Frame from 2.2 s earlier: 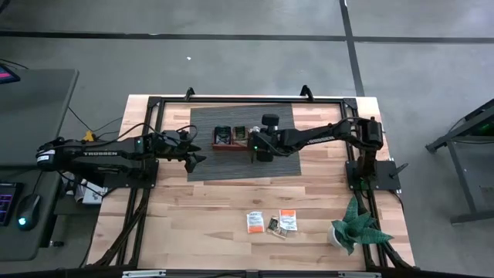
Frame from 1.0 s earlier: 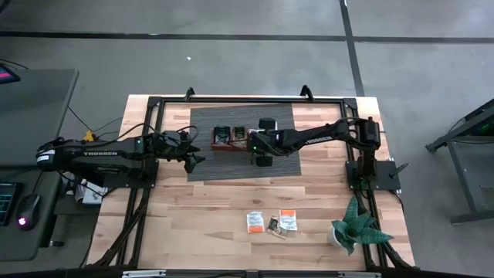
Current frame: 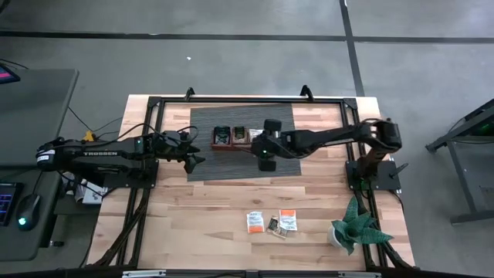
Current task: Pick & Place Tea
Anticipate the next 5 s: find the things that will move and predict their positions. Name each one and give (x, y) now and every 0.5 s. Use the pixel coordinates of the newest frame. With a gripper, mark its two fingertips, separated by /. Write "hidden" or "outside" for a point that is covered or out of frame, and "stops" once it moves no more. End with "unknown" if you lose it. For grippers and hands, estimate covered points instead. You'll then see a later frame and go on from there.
white and orange tea packet: (288, 220) (288, 220) (288, 220) (288, 220) (288, 220) (288, 220) (289, 220) (288, 218) (284, 212) (267, 198) (268, 178)
robot's left gripper: (201, 151)/(206, 159) (201, 151)/(206, 159) (201, 151)/(206, 159) (201, 151)/(206, 159) (201, 151)/(206, 159) (201, 151)/(206, 159) (201, 151)/(206, 159) (201, 151)/(206, 159) (206, 149)/(210, 157) (212, 146)/(214, 154) (222, 149)/(221, 153)
robot's right gripper: (258, 146)/(259, 137) (273, 182)/(272, 173) (285, 205)/(284, 196) (289, 222)/(288, 213) (289, 234)/(288, 224) (292, 234)/(291, 225) (292, 231)/(292, 224) (294, 229)/(294, 228) (289, 219)/(289, 219) (274, 205)/(274, 205) (272, 175)/(272, 175)

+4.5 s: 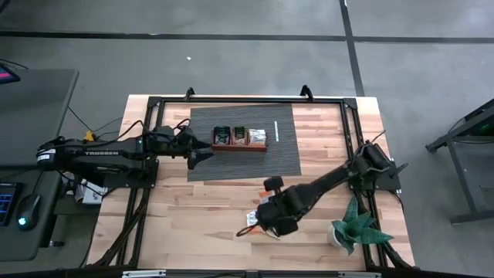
white and orange tea packet: (267, 198) (268, 178) (269, 163) (268, 159) (262, 160) (258, 161) (255, 161) (255, 161) (254, 159) (254, 158) (257, 140)
robot's left gripper: (212, 146)/(214, 154) (222, 149)/(221, 153) (239, 150)/(239, 151) (250, 155)/(252, 158) (251, 157)/(254, 159) (252, 155)/(254, 158) (253, 156)/(254, 156) (253, 156)/(253, 156) (254, 156)/(254, 156) (253, 156)/(253, 156) (252, 139)/(252, 139)
robot's right gripper: (274, 205)/(274, 205) (272, 175)/(272, 175) (273, 159)/(273, 159) (272, 160)/(272, 160) (267, 159)/(267, 159) (267, 159)/(267, 159) (266, 159)/(266, 159) (266, 159)/(266, 159) (267, 159)/(267, 159) (268, 170)/(267, 167) (269, 169)/(271, 157)

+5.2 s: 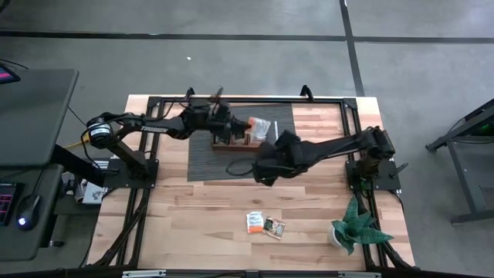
white and orange tea packet: (259, 127) (245, 97) (244, 95) (242, 94) (242, 94) (244, 94) (245, 94) (255, 108) (261, 121) (259, 128) (257, 135)
robot's left gripper: (252, 127)/(252, 127) (239, 98)/(239, 98) (235, 93)/(235, 93) (234, 94)/(234, 94) (234, 94)/(234, 94) (234, 94)/(234, 94) (242, 91)/(239, 94) (232, 74)/(226, 81) (225, 93)/(217, 98) (219, 108)/(211, 112) (212, 112)/(203, 117)
robot's right gripper: (268, 159)/(274, 148) (258, 123)/(270, 115) (241, 106)/(253, 98) (249, 94)/(260, 85) (248, 100)/(256, 92) (251, 99)/(253, 98) (254, 100)/(254, 100) (264, 111)/(264, 111) (265, 124)/(265, 124) (261, 132)/(261, 132) (262, 136)/(262, 136)

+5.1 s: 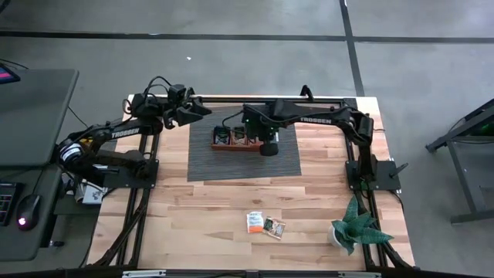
robot's left gripper: (211, 112)/(202, 117) (211, 112)/(202, 117) (211, 112)/(202, 117) (211, 114)/(202, 118) (211, 115)/(203, 119) (220, 128)/(213, 132) (228, 175)/(224, 182) (226, 194)/(227, 204) (245, 215)/(248, 226) (249, 220)/(255, 230) (248, 225)/(254, 234)
robot's right gripper: (262, 137)/(262, 137) (265, 142)/(265, 142) (265, 136)/(265, 136) (264, 142)/(264, 138) (262, 142)/(262, 132) (261, 156)/(260, 147) (272, 177)/(271, 168) (271, 185)/(270, 176) (271, 200)/(270, 190) stops

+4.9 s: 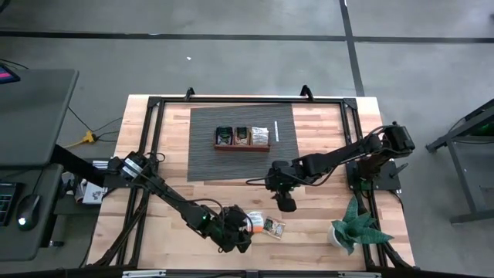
white and orange tea packet: (255, 222) (255, 222) (255, 222) (256, 222) (257, 222) (258, 222) (258, 222) (259, 221) (259, 217) (259, 212) (259, 207)
robot's left gripper: (248, 225)/(254, 234) (249, 222)/(256, 230) (250, 224)/(257, 231) (249, 223)/(255, 231) (248, 223)/(255, 231) (248, 223)/(255, 231) (248, 223)/(255, 231) (249, 221)/(256, 229) (249, 221)/(256, 230) (246, 217)/(253, 226) (229, 194)/(238, 202)
robot's right gripper: (272, 199)/(270, 189) (269, 198)/(268, 188) (270, 199)/(269, 189) (267, 211)/(268, 202) (267, 209)/(270, 204) (268, 210)/(271, 205) (265, 214)/(269, 210) (259, 223)/(262, 218) (259, 215)/(260, 214) (259, 213)/(259, 213) (260, 204)/(260, 204)

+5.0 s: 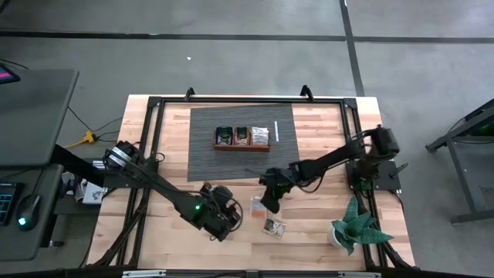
white and orange tea packet: (259, 207) (262, 166) (260, 138) stops
robot's left gripper: (229, 194)/(238, 202) (217, 180)/(224, 188) (222, 176)/(223, 184) (225, 170)/(221, 176) (225, 169)/(221, 175) (224, 169)/(221, 175) (224, 170)/(221, 176) (224, 170)/(221, 176) (224, 170)/(221, 176) (225, 171)/(223, 177) (233, 183)/(231, 189)
robot's right gripper: (260, 204)/(260, 204) (266, 164)/(266, 164) (261, 135)/(261, 135) (261, 138)/(261, 138) (260, 134)/(260, 134) (261, 138)/(261, 138) (261, 139)/(262, 137) (261, 146)/(262, 134) (261, 142)/(263, 129) (275, 159)/(277, 148) (278, 186)/(278, 185)

